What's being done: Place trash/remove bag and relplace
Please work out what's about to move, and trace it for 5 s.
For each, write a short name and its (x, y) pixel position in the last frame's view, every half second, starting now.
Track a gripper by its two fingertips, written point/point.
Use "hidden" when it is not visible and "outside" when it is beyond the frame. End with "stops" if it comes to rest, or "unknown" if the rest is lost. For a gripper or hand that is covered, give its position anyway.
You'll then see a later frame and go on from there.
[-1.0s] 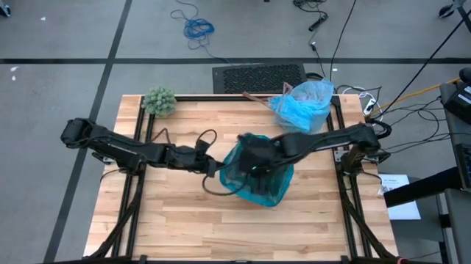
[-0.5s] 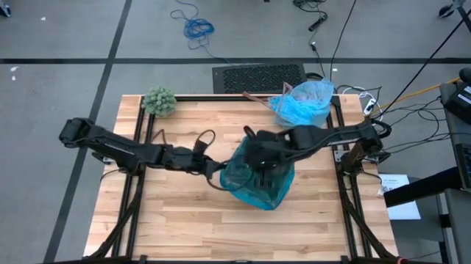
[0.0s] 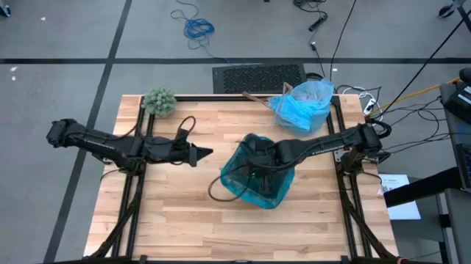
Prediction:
trash bin with teal liner: (258, 172) (267, 174) (267, 174) (265, 172) (257, 160) (247, 148) (247, 150) (246, 154) stops
robot's left gripper: (214, 151)/(214, 151) (210, 150)/(210, 150) (204, 145)/(204, 145) (191, 133)/(191, 133) (190, 135)/(190, 135) (188, 137)/(188, 137) (189, 138)/(189, 138) (187, 138)/(187, 138) (189, 134)/(189, 134) (205, 129)/(205, 129) (188, 116)/(188, 116)
robot's right gripper: (255, 171)/(255, 171) (251, 168)/(251, 168) (272, 159)/(272, 159) (299, 206)/(299, 206) (265, 184)/(265, 184) (253, 128)/(253, 128) (261, 112)/(261, 112) (263, 121)/(263, 121) (280, 115)/(280, 115) (294, 122)/(294, 122) (301, 123)/(301, 123)

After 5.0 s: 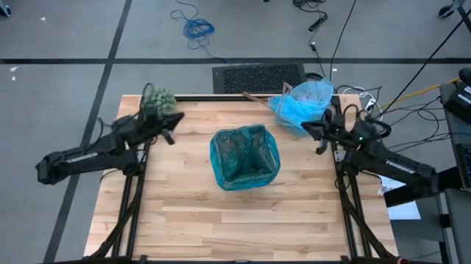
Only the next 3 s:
robot's left gripper: (188, 116)/(188, 116) (188, 128)/(188, 128) (191, 143)/(191, 143) (188, 143)/(188, 143) (190, 152)/(190, 152) stops
robot's right gripper: (301, 123)/(301, 123) (296, 128)/(296, 128) (293, 143)/(293, 143) stops

